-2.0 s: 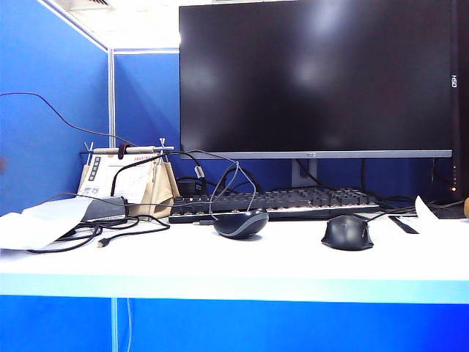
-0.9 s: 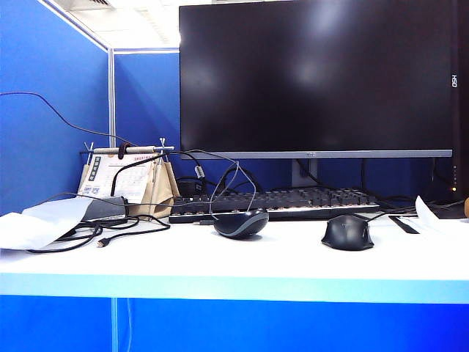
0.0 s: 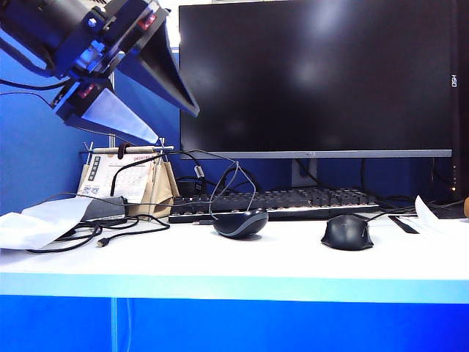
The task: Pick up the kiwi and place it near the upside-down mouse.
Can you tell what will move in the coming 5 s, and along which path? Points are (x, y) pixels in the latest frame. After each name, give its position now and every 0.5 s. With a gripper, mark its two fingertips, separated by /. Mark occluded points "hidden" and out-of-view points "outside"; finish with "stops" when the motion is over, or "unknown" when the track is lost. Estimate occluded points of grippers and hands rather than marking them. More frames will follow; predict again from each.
robot's left gripper: (160, 139)/(199, 113) (161, 135)/(200, 108) (167, 118)/(205, 93) (165, 120)/(205, 94) (160, 129)/(202, 100) (150, 147)/(192, 122) (148, 155)/(189, 128) (157, 142)/(197, 115) stops
robot's right gripper: outside outside outside outside outside outside outside outside (459, 199)/outside outside outside

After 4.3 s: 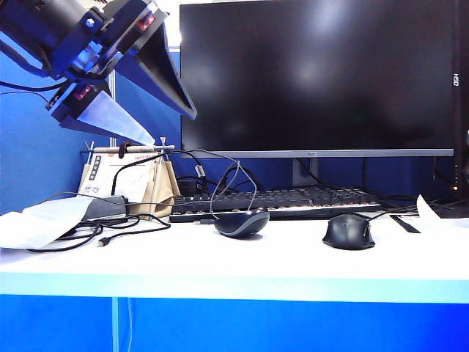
brown kiwi: hidden hidden hidden (468, 209) hidden hidden hidden hidden (415, 22) (362, 14) (314, 65)
robot's left gripper: (157, 143)/(197, 117) (157, 144)/(197, 117) (157, 144)/(197, 117) (158, 142)/(199, 115) (159, 141)/(199, 114) (168, 139)/(209, 110) (168, 139)/(208, 111) (169, 136)/(209, 108) (172, 134)/(211, 104) (178, 127)/(215, 99) (139, 150)/(177, 134)
robot's right gripper: outside outside outside outside outside outside outside outside (409, 49)/(432, 57) (340, 11)/(365, 23) (285, 80)/(312, 94)

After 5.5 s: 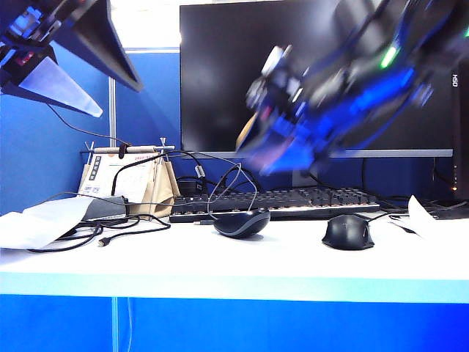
brown kiwi: (262, 140) (235, 189) (228, 215) (225, 223) (231, 232) stops
robot's left gripper: (104, 114)/(142, 90) (125, 97)/(158, 50) (127, 94)/(159, 46) (129, 93)/(160, 42) (129, 94)/(159, 43) (130, 93)/(160, 41) (132, 89)/(162, 38) (117, 98)/(149, 66) (79, 49)/(115, 30) outside/(49, 105) outside
robot's right gripper: (239, 153)/(266, 165) (210, 210)/(237, 222) (204, 235)/(231, 245) (200, 235)/(233, 248) (194, 231)/(232, 248) (205, 212)/(248, 231) (209, 135)/(249, 158) (295, 11)/(319, 20) (424, 50)/(458, 59) outside outside

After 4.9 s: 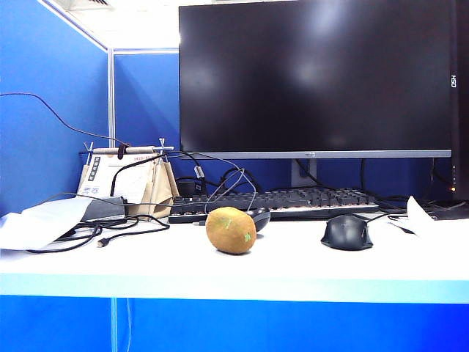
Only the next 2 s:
robot's left gripper: outside/(3, 218) outside outside stops

